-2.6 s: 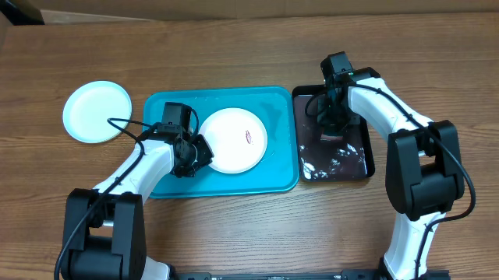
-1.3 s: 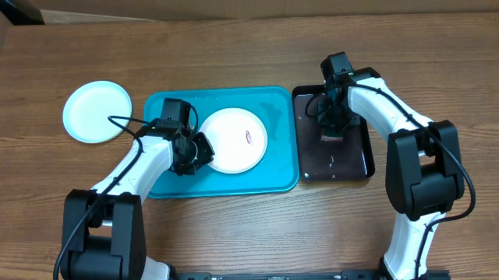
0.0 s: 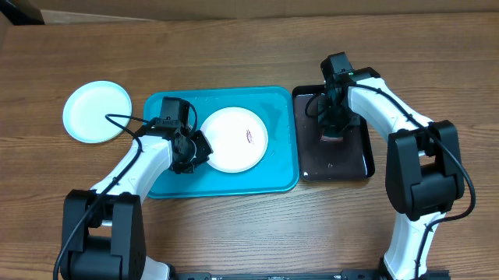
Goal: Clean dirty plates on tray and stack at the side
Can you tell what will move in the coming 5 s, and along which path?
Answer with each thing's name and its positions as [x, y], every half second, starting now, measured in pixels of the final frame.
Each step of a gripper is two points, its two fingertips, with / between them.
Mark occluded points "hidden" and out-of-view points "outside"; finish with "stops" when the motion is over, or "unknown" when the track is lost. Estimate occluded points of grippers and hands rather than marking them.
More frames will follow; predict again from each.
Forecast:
green and pink sponge: [332, 127] [332, 127] [334, 124] [337, 119] [345, 115] [343, 124] [335, 128] [305, 117] [269, 101] [243, 138] [245, 140]
robot's right gripper: [327, 124]/[338, 124] [327, 124]/[338, 124] [327, 124]/[338, 125] [335, 119]/[335, 119] [346, 111]/[347, 111] [342, 125]/[343, 125] [334, 114]/[334, 114] [332, 105]/[333, 105] [265, 104]/[266, 104] [250, 127]/[251, 126] [259, 130]/[259, 130]

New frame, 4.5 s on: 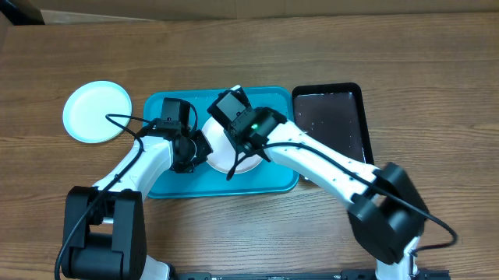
white stained plate: [235, 141] [235, 141] [235, 141] [234, 142] [235, 141] [235, 141] [235, 141] [235, 140] [235, 140] [236, 118] [263, 84]
green and pink sponge: [243, 138] [245, 140] [251, 139] [238, 150] [255, 107] [328, 105] [340, 126] stops
robot's left gripper: [202, 157]/[202, 157] [202, 157]/[202, 157] [202, 157]/[202, 157] [201, 157]/[201, 157] [201, 157]/[201, 157] [200, 158]/[202, 157] [196, 161]/[207, 154] [196, 160]/[205, 155] [199, 157]/[203, 155] [202, 133]/[202, 133] [219, 85]/[219, 85]
robot's right gripper: [250, 127]/[251, 126] [259, 130]/[259, 130] [256, 136]/[256, 136] [232, 155]/[232, 155] [246, 99]/[247, 99] [337, 105]/[337, 105] [333, 128]/[344, 127] [333, 92]/[364, 94] [378, 87]/[413, 99] stops

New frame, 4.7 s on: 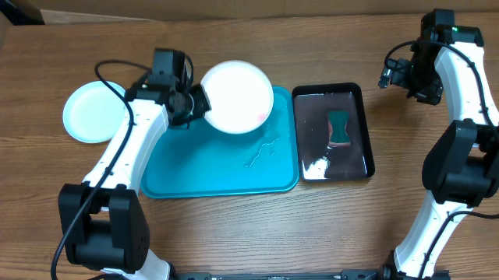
white stained plate: [237, 97] [280, 75] [322, 80] [338, 72] [335, 72] [294, 68] [245, 62] [163, 66] [93, 93] [91, 107] [97, 111]
robot's left gripper: [203, 108]/[203, 108] [243, 82]/[243, 82] [290, 79]/[290, 79] [319, 68]/[319, 68] [316, 67]/[316, 68] [297, 91]/[297, 91] [279, 95]/[280, 95] [133, 91]/[133, 91] [60, 124]/[60, 123] [63, 139]/[64, 136] [74, 132]/[92, 111]

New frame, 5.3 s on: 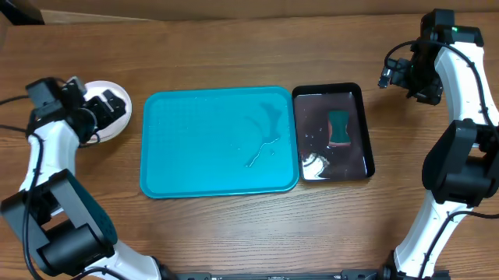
robot's left gripper: [96, 123]/[123, 103] [109, 118]/[137, 101] stops
robot's right gripper: [382, 87]/[417, 99] [382, 87]/[417, 99] [382, 87]/[417, 99] [382, 87]/[417, 99] [382, 87]/[417, 99] [382, 87]/[417, 99] [381, 86]/[417, 98] [397, 52]/[440, 64] [464, 77]/outside outside [409, 148]/[465, 140]

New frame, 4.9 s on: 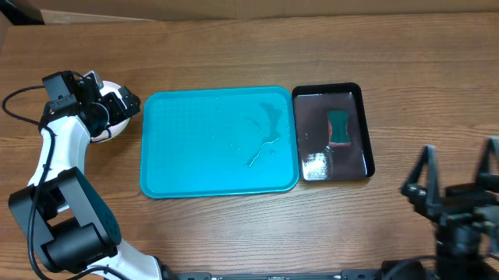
robot's left gripper: [109, 118]/[137, 101] [109, 118]/[137, 101] [109, 118]/[137, 101] [109, 118]/[137, 101] [109, 118]/[137, 101] [108, 118]/[137, 101] [106, 115]/[135, 98] [67, 77]/[110, 63] [70, 89]/[118, 78] [124, 180]/[164, 170] [109, 149]/[156, 143]
robot's right gripper: [423, 145]/[482, 137] [383, 151]/[429, 145] [365, 158]/[405, 155] stops

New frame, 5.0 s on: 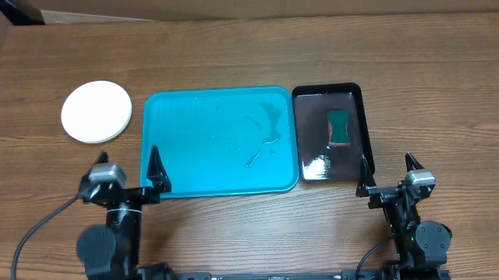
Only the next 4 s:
robot's left gripper: [109, 149]/[156, 143] [105, 151]/[157, 153] [128, 161]/[168, 156] [125, 170]/[165, 162] stops

